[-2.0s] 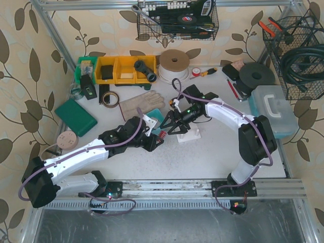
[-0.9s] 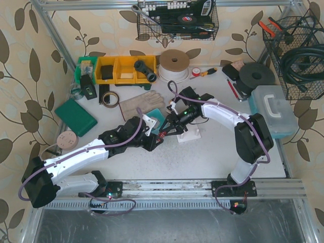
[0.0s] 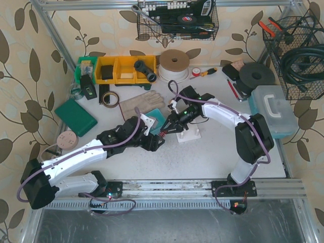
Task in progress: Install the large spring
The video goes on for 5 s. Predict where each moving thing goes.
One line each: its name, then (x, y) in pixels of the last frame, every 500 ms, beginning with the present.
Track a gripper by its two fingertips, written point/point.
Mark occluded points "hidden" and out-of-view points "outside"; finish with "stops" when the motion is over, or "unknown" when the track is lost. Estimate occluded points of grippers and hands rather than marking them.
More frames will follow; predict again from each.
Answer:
red coil spring: (161, 136) (187, 121) hidden hidden hidden hidden hidden hidden hidden (194, 134) (194, 134)
robot's left gripper: (153, 136)/(164, 141) (141, 130)/(155, 134) (132, 128)/(146, 127) (132, 130)/(146, 128) (132, 130)/(146, 129) (133, 130)/(147, 129) (133, 130)/(147, 129) (133, 129)/(146, 128) (131, 130)/(144, 128) (121, 131)/(132, 128) (118, 133)/(130, 129)
robot's right gripper: (162, 130)/(165, 132) (186, 118)/(191, 118) (199, 120)/(204, 118) (197, 126)/(202, 124) (196, 125)/(201, 123) (196, 126)/(200, 124) (197, 130)/(202, 129) (194, 132)/(199, 131) (189, 131)/(201, 129) (169, 114)/(179, 111) (151, 118)/(154, 117)

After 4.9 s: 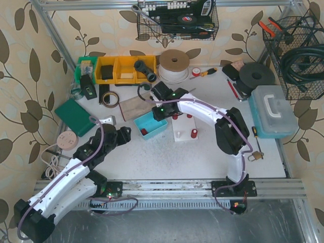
red coil spring: (144, 132) (144, 133) (145, 134) (145, 136) (146, 138) (146, 138) (146, 138) (146, 138) (144, 132) (147, 127) (149, 127)
teal plastic bin: (151, 124) (153, 126) (155, 129) (156, 131) (156, 134) (156, 134) (156, 134) (156, 134) (150, 132) (153, 130) (155, 129)
robot's left gripper: (118, 133)/(130, 129) (118, 133)/(130, 129) (117, 134)/(130, 129) (116, 135)/(132, 129) (122, 134)/(138, 129) (121, 131)/(136, 126) stops
robot's right gripper: (155, 118)/(161, 115) (154, 125)/(155, 125) (146, 139)/(147, 138) (148, 133)/(155, 130) (152, 131)/(159, 127) (151, 121)/(156, 115) (152, 126)/(156, 120) (154, 125)/(156, 122) (155, 124)/(156, 123) (161, 123)/(162, 122) (163, 124)/(170, 120)

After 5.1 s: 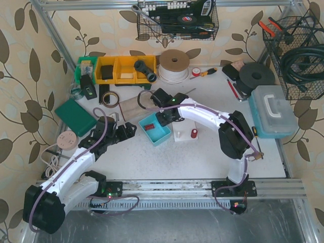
red coil spring: (149, 127) (149, 127) hidden hidden hidden hidden hidden hidden (162, 118) (170, 117) (174, 118)
robot's left gripper: (122, 133)/(135, 127) (121, 132)/(135, 126) (121, 131)/(135, 125) (121, 131)/(135, 125) (122, 132)/(135, 126) (122, 132)/(135, 126) (122, 131)/(134, 125) (123, 123)/(135, 118) (146, 110)/(150, 104) (162, 118)/(163, 112) (174, 124)/(176, 117)
robot's right gripper: (161, 122)/(169, 118) (147, 128)/(156, 125) (145, 130)/(156, 126) (147, 129)/(157, 125) (147, 128)/(158, 125) (147, 128)/(156, 125) (147, 129)/(155, 125) (145, 123)/(151, 116) (158, 125)/(163, 115) (168, 123)/(173, 112) (172, 127)/(177, 116)

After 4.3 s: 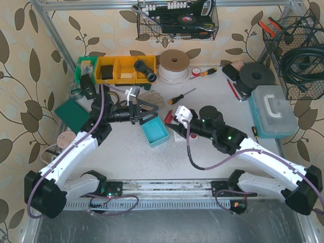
red coil spring: (169, 117) (172, 118) (176, 119) (178, 119) (178, 119) (178, 119) (177, 120) (175, 122) (171, 125) (167, 128) (165, 130)
robot's left gripper: (157, 114)/(158, 108) (168, 120)/(168, 113) (177, 123)/(178, 117) (178, 123)/(178, 118) (177, 122)/(178, 119) (177, 124)/(178, 119) (177, 124)/(178, 121) (172, 125)/(175, 124) (161, 127)/(164, 128) (160, 130)/(165, 134) (161, 131)/(166, 135)
robot's right gripper: (166, 124)/(171, 113) (172, 125)/(176, 114) (173, 128)/(178, 117) (174, 126)/(179, 116) (174, 125)/(179, 115) (174, 126)/(179, 116) (174, 125)/(178, 115) (172, 129)/(179, 115) (177, 123)/(188, 110) (177, 111)/(184, 117) (169, 122)/(175, 129)

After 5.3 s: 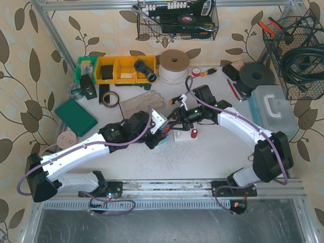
red coil spring: (165, 131) (165, 132) (165, 132) (165, 133) (165, 133) (173, 128) hidden hidden hidden hidden hidden
robot's left gripper: (161, 133)/(165, 137) (161, 133)/(165, 138) (161, 133)/(165, 138) (161, 133)/(165, 138) (160, 134)/(164, 138) (144, 125)/(158, 134) (124, 132)/(142, 136) (123, 136)/(141, 136) stops
robot's right gripper: (164, 123)/(170, 128) (163, 128)/(167, 131) (164, 128)/(167, 132) (163, 129)/(167, 132) (164, 130)/(166, 132) (173, 125)/(177, 125) (181, 125)/(185, 123) (177, 128)/(182, 126) (175, 129)/(180, 127) (176, 129)/(181, 127) (179, 135)/(184, 133)

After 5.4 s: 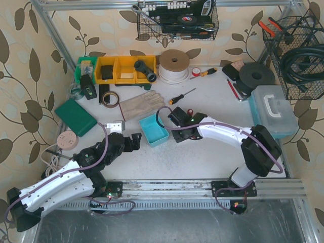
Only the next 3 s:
robot's left gripper: (122, 135)/(140, 134) (122, 135)/(140, 134) (110, 123)/(130, 120) (87, 114)/(106, 110) (86, 111)/(104, 108) (94, 115)/(112, 115) (96, 116)/(114, 117)
robot's right gripper: (177, 136)/(182, 134) (172, 134)/(190, 128) (199, 115)/(221, 113) (224, 114)/(245, 118) (218, 111)/(238, 111) (216, 111)/(235, 110) (217, 110)/(236, 109)

